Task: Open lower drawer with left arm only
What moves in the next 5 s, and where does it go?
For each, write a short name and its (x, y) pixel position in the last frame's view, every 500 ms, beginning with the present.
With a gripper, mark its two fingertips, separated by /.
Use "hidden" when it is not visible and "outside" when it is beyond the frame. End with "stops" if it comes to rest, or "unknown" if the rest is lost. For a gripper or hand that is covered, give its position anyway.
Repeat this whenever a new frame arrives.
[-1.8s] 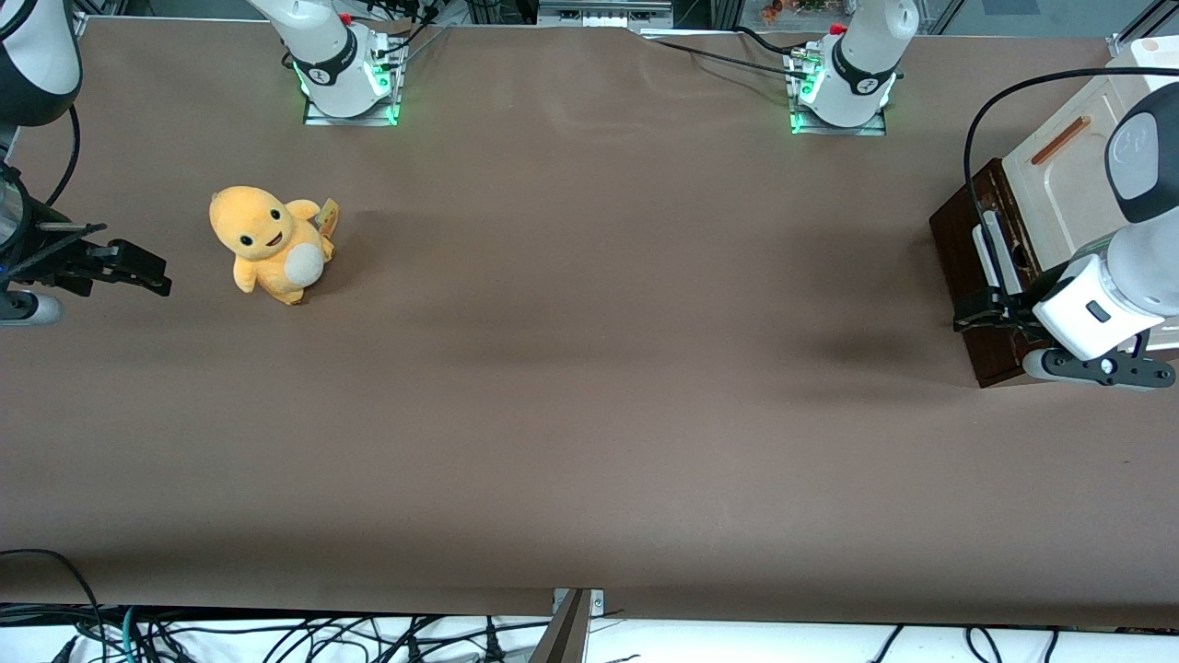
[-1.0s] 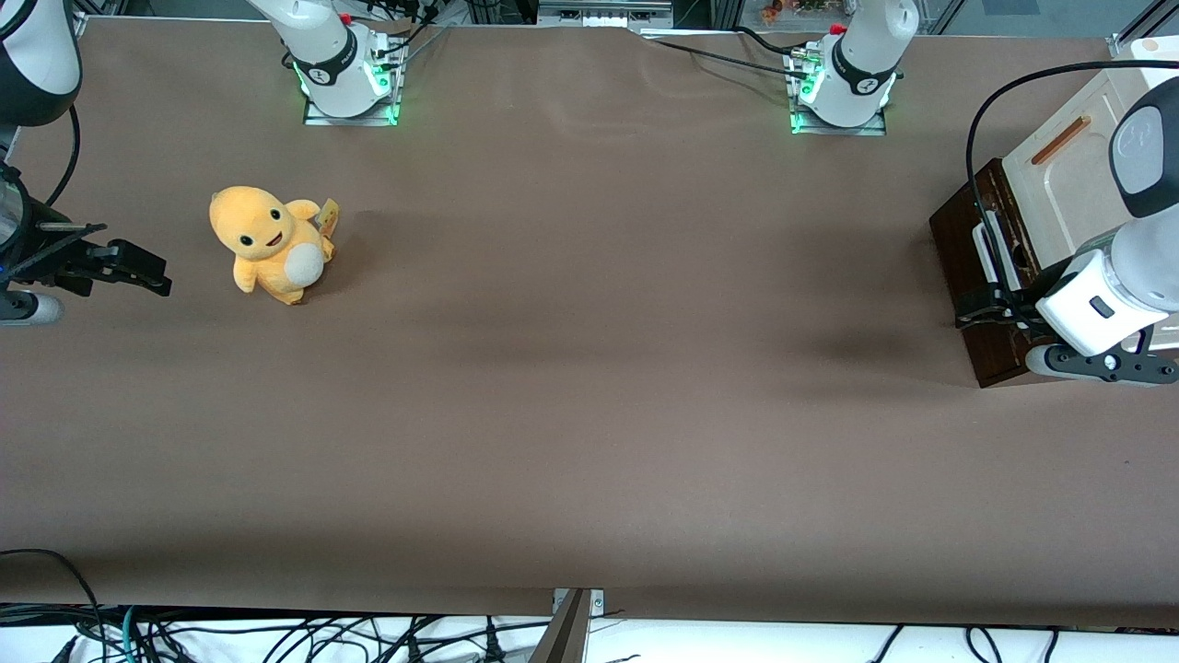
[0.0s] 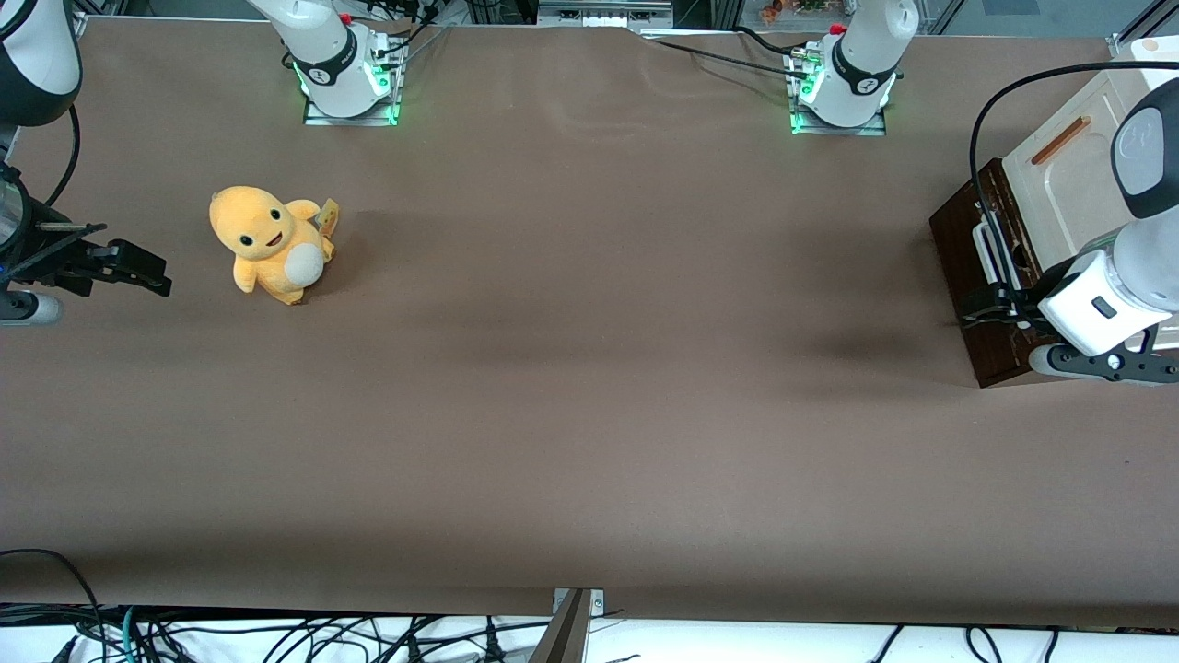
gripper: (964, 320)/(1034, 328) (973, 312)/(1044, 319) (961, 301)/(1035, 303) (943, 286)/(1019, 280) (931, 281)/(1002, 267) (934, 281)/(996, 263) (927, 278)/(980, 255) (931, 275)/(978, 251) (932, 276)/(976, 255) (940, 277)/(980, 259) (954, 278)/(994, 263)

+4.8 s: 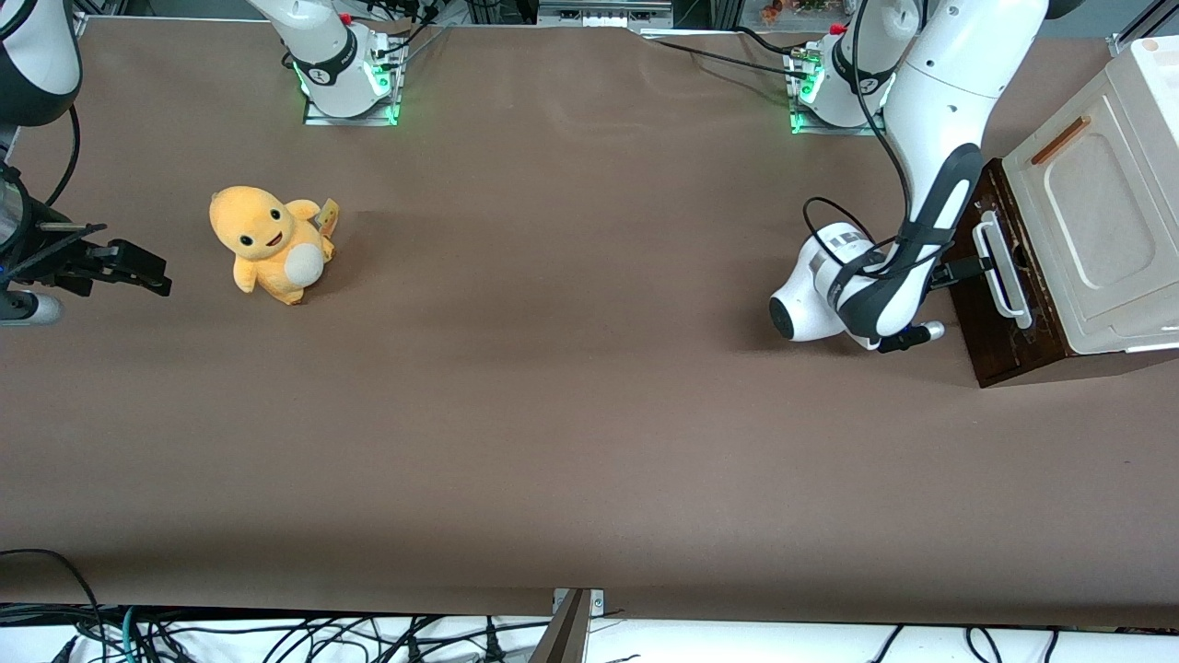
brown wooden drawer with white handle: (1041, 271) (1041, 271) (1041, 271) (1041, 271) (1041, 271) (1041, 271) (1040, 271) (1036, 271) (1030, 271) (1023, 271) (1017, 271)
gripper: (949, 277)/(988, 262) (962, 280)/(1003, 266) (970, 281)/(1009, 268) (980, 281)/(1015, 270) (987, 280)/(1012, 272) (994, 279)/(1004, 275) (994, 278)/(1003, 275) (993, 279)/(1001, 275) (983, 280)/(992, 276) (972, 281)/(981, 277) (966, 280)/(974, 276)

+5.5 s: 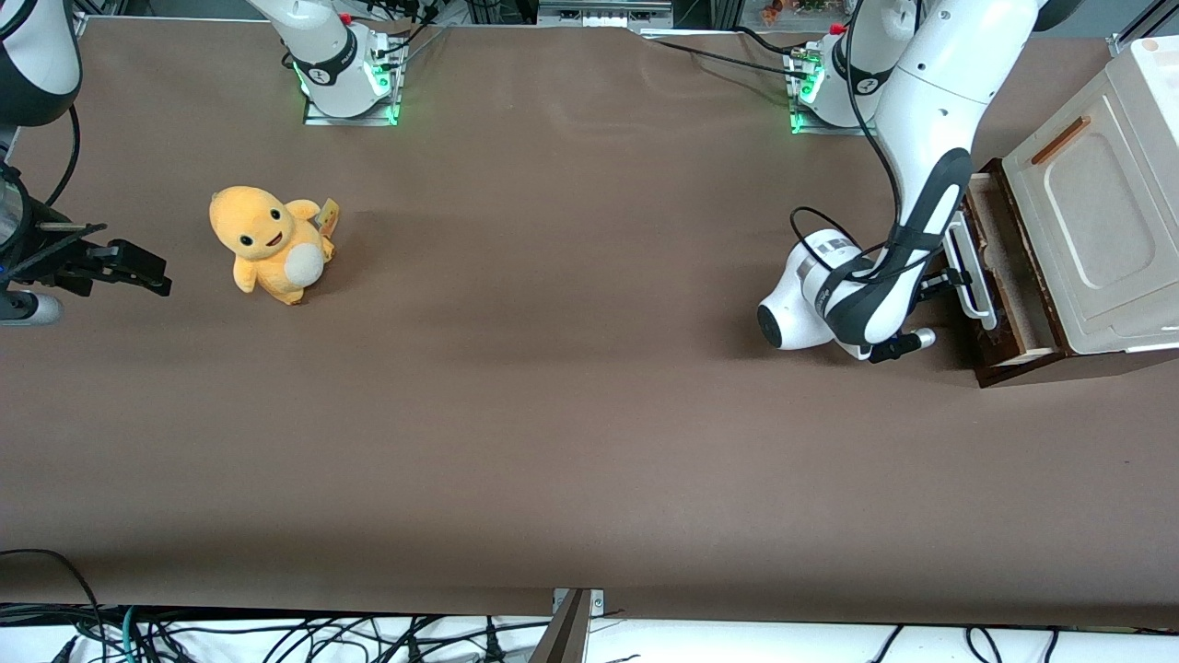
gripper: (960, 279)/(969, 276) (954, 279)/(963, 275) (953, 279)/(961, 275) (946, 279)/(954, 275) (942, 278)/(950, 275) (936, 277)/(949, 271) (921, 279)/(953, 264) (884, 286)/(926, 273) (869, 300)/(927, 288) (893, 298)/(964, 288) (934, 296)/(1012, 289)

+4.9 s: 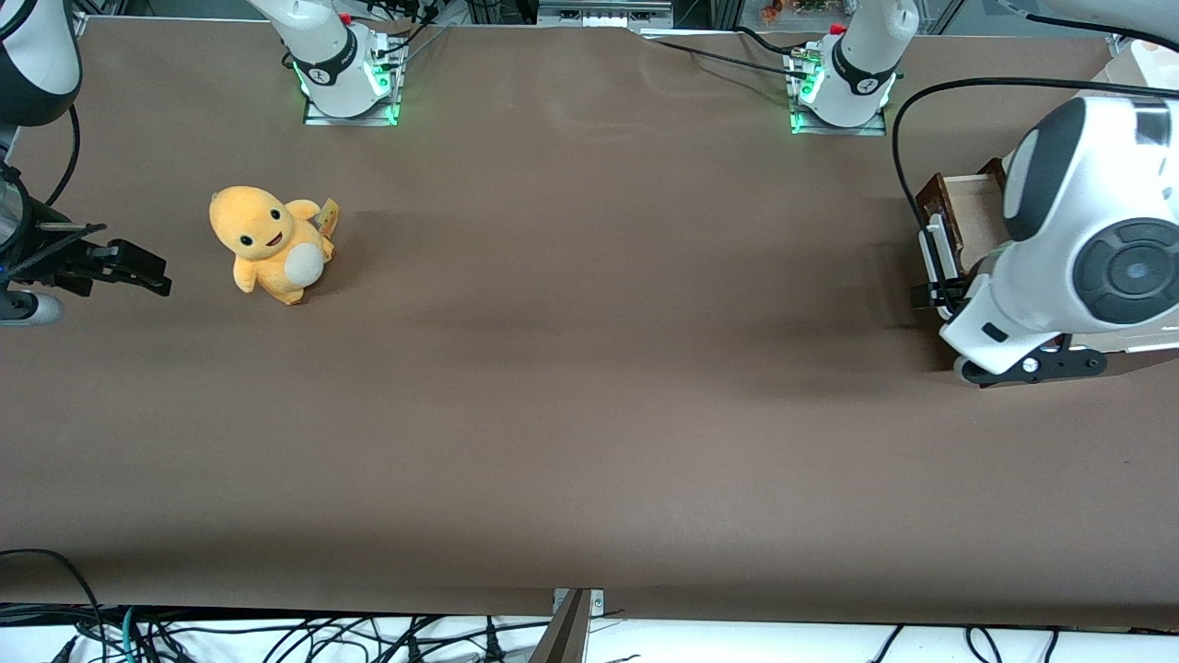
gripper: (929, 296)/(1006, 287) (947, 298)/(1024, 291) (964, 301)/(1041, 294) (978, 310)/(1051, 307) (991, 312)/(1062, 312) (954, 312)/(1024, 317) (943, 319)/(1014, 324) (952, 327)/(1024, 333) (946, 346)/(1016, 351) (953, 350)/(1023, 355) (955, 352)/(1025, 358)

